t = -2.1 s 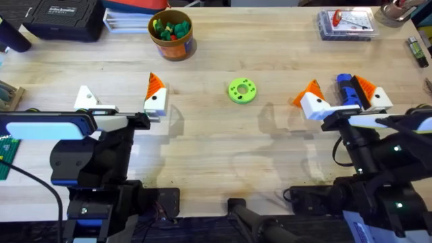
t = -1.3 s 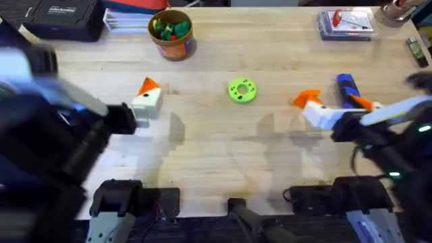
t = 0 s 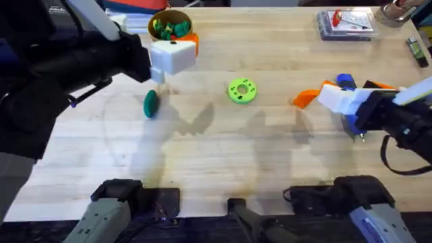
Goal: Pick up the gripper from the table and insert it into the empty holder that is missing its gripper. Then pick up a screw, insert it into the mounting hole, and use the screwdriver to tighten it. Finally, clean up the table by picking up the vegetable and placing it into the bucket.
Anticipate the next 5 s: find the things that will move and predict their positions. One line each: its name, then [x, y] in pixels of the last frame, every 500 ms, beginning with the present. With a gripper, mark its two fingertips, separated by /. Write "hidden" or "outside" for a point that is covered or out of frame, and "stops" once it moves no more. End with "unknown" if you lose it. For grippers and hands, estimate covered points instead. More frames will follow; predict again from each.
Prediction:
orange gripper finger: [306, 99] [306, 99] [306, 99] [306, 99] [306, 99] [306, 99] [306, 99] [306, 99] [306, 99] [311, 93] [298, 92]
left gripper: [128, 19]/[196, 34] [135, 50]/[201, 71] [143, 76]/[206, 103] [158, 83]/[216, 117] [173, 91]/[225, 131] [185, 97]/[232, 142] stops
right gripper: [325, 81]/[367, 82] [325, 81]/[367, 82] [325, 81]/[367, 82] [325, 81]/[367, 82] [325, 81]/[367, 82] [323, 82]/[365, 83] [310, 91]/[345, 85] [298, 105]/[320, 86] [300, 107]/[313, 92] [307, 98]/[314, 90] [296, 95]/[301, 88]

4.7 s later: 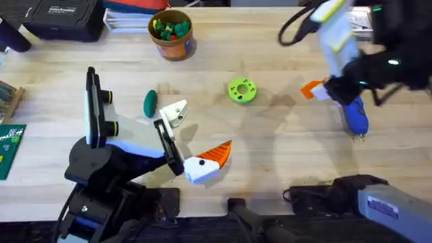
orange gripper finger: [314, 89] [288, 95] [269, 95] [241, 103] [213, 110] [205, 108] [197, 107] [189, 108] [185, 109] [187, 111] [190, 112]
left gripper: [186, 100]/[232, 140] [186, 100]/[232, 140] [186, 100]/[232, 140] [186, 100]/[232, 140] [186, 100]/[232, 140] [185, 99]/[231, 138] [184, 99]/[230, 136] [180, 97]/[228, 131] [178, 95]/[226, 128] [193, 101]/[229, 133] [209, 107]/[231, 138]
right gripper: [311, 94]/[317, 86] [286, 97]/[290, 90] [269, 95]/[272, 102] [242, 100]/[246, 108] [215, 105]/[220, 115] [207, 102]/[212, 113] [198, 100]/[203, 111] [188, 99]/[194, 111] [181, 97]/[188, 113] [175, 97]/[187, 117] [185, 65]/[198, 88]

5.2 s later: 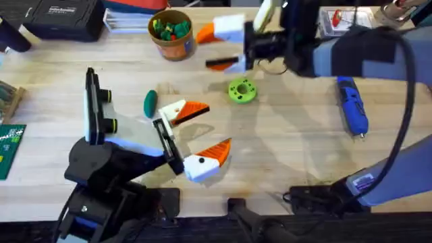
right gripper: [196, 40]/[206, 65] [219, 65]/[242, 74] [230, 92]/[247, 99] [235, 95]/[243, 98] [238, 94]/[243, 96] [240, 91]/[245, 92] [243, 87]/[247, 88] [225, 93]/[229, 93] [203, 100]/[207, 100] [181, 108]/[185, 107] [177, 111]/[181, 109]

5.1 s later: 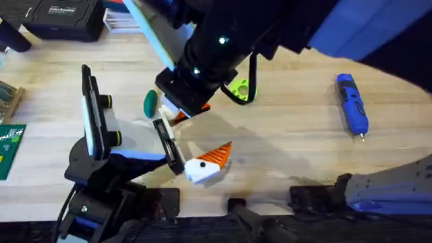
orange gripper finger: [190, 111] [190, 111] [190, 111] [190, 111] [190, 111] [191, 113] [202, 127] stops
small black screw: hidden hidden hidden hidden [177, 108] [178, 111] [185, 126] stops
left gripper: [210, 107]/[232, 141] [210, 107]/[232, 141] [210, 107]/[232, 141] [210, 107]/[232, 141] [210, 107]/[232, 141] [212, 109]/[230, 138] [221, 123]/[221, 124] stops
right gripper: [177, 111]/[181, 109] [175, 111]/[180, 109] [174, 110]/[179, 107] [192, 114]/[197, 109] [209, 118]/[216, 110] [245, 151]/[266, 123] [254, 163]/[276, 128] [284, 107]/[317, 95] [330, 86]/[363, 86] [335, 92]/[364, 89] [333, 96]/[359, 93]

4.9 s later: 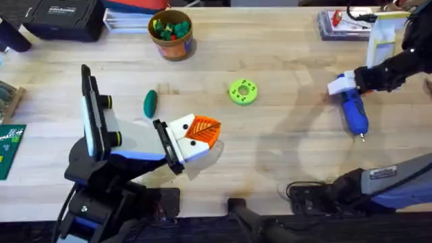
blue electric screwdriver: [352, 105] [350, 106] [358, 99] [364, 80] [362, 58] [299, 39] [238, 28] [195, 46] [183, 53] [182, 55] [182, 58]
right gripper: [331, 97]/[360, 93] [337, 92]/[358, 93] [347, 82]/[366, 85] [355, 62]/[374, 63] [356, 43]/[374, 37] [298, 14]/[324, 0] [232, 5]/[262, 0] [179, 36]/[212, 6] [165, 49]/[198, 17] [164, 51]/[197, 20] [166, 54]/[197, 24]

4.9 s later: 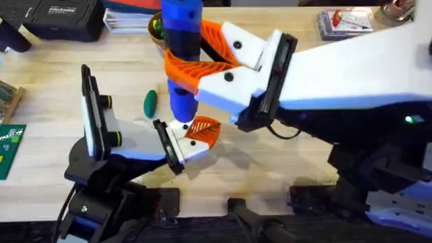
orange gripper finger: [202, 127] [202, 127] [202, 127] [202, 127] [202, 127] [202, 127] [196, 118] [189, 107] [149, 85] [135, 83] [127, 94]
small black screw: [185, 126] [185, 127] [185, 127] [185, 127] [185, 127] [185, 127] [180, 118] [174, 106] [131, 84] hidden hidden
blue electric screwdriver: [182, 57] [182, 62] [184, 53] [190, 38] [261, 47] [291, 63] [294, 66] stops
left gripper: [221, 123]/[221, 124] [221, 123]/[221, 124] [221, 123]/[221, 124] [221, 123]/[221, 124] [221, 123]/[221, 124] [221, 123]/[221, 124] [216, 114]/[225, 128] [210, 102]/[229, 134] [170, 78]/[208, 101] [141, 82]/[188, 92] [132, 97]/[172, 96]
right gripper: [165, 53]/[197, 22] [166, 58]/[196, 30] [168, 50]/[200, 22] [175, 22]/[209, 6] [242, 42]/[263, 30] [276, 68]/[281, 54] [279, 74]/[286, 54] [277, 76]/[290, 48] [267, 84]/[288, 54] [264, 86]/[287, 57] [263, 86]/[287, 57]

